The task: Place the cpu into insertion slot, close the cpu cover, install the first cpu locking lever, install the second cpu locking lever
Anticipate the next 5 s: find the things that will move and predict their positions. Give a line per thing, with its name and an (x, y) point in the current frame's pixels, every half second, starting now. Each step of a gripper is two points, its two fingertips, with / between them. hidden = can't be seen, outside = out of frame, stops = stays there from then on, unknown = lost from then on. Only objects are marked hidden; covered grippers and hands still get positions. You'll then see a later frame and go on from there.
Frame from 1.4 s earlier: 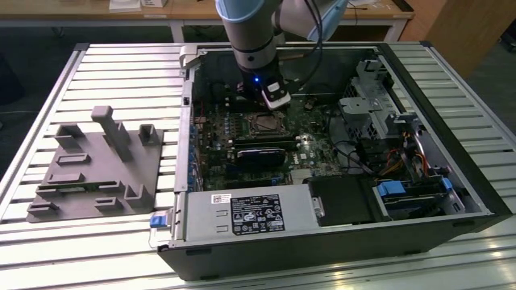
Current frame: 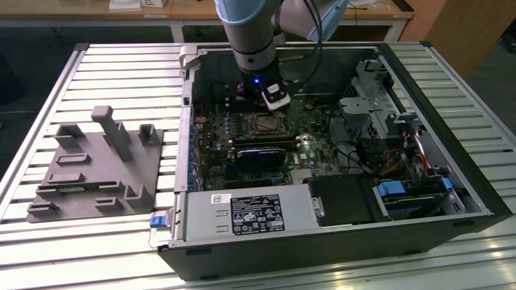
gripper: (270, 113)/(270, 113) (270, 113)/(270, 113) (270, 112)/(270, 112) (271, 109)/(271, 109) (271, 108)/(271, 108) (271, 108)/(271, 108) (270, 111)/(269, 111) (268, 114)/(268, 114) (267, 118)/(267, 118) (267, 121)/(267, 121) (268, 124)/(268, 124)

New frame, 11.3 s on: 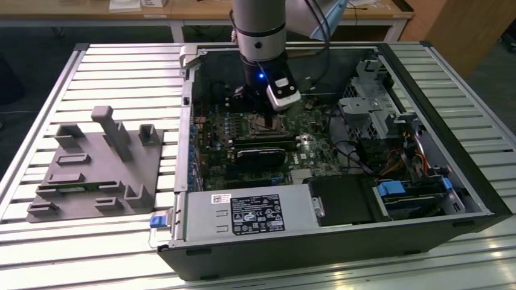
gripper: (270, 129)/(270, 129) (269, 132)/(269, 132) (264, 133)/(264, 133) (264, 133)/(264, 133) (264, 132)/(264, 132) (264, 134)/(264, 134) (263, 136)/(263, 136) (262, 137)/(262, 137) (261, 137)/(260, 137) stops

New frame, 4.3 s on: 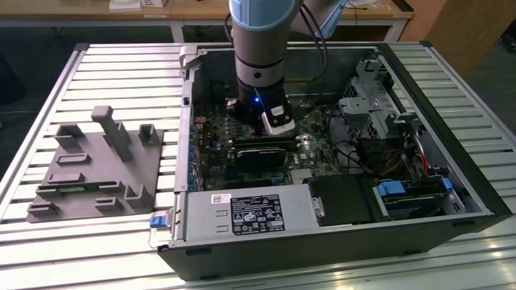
gripper: (260, 137)/(259, 137) (258, 138)/(258, 138) (257, 139)/(257, 139) (255, 138)/(255, 138) (254, 138)/(254, 138) (253, 138)/(253, 138) (251, 138)/(251, 138) (250, 138)/(250, 138) (251, 136)/(250, 136) (251, 131)/(251, 131) (251, 127)/(251, 127)

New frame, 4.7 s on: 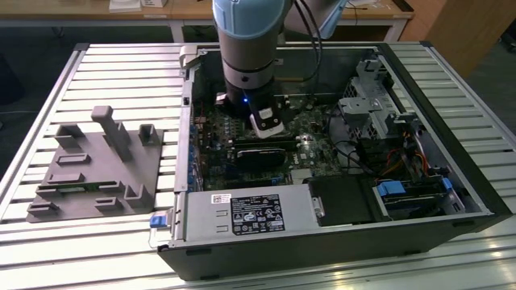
gripper: (251, 129)/(251, 129) (251, 125)/(251, 125) (252, 123)/(252, 123) (256, 124)/(255, 124) (263, 125)/(262, 124) (266, 126)/(266, 126) (265, 129)/(265, 129) (264, 130)/(264, 130) stops

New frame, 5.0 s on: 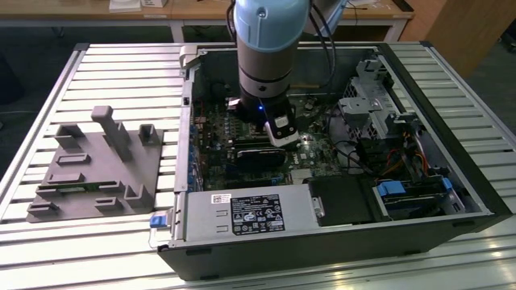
gripper: (261, 133)/(261, 133) (259, 133)/(259, 133) (258, 135)/(258, 135) (256, 135)/(256, 135) (254, 136)/(254, 136) (252, 137)/(252, 137) stops

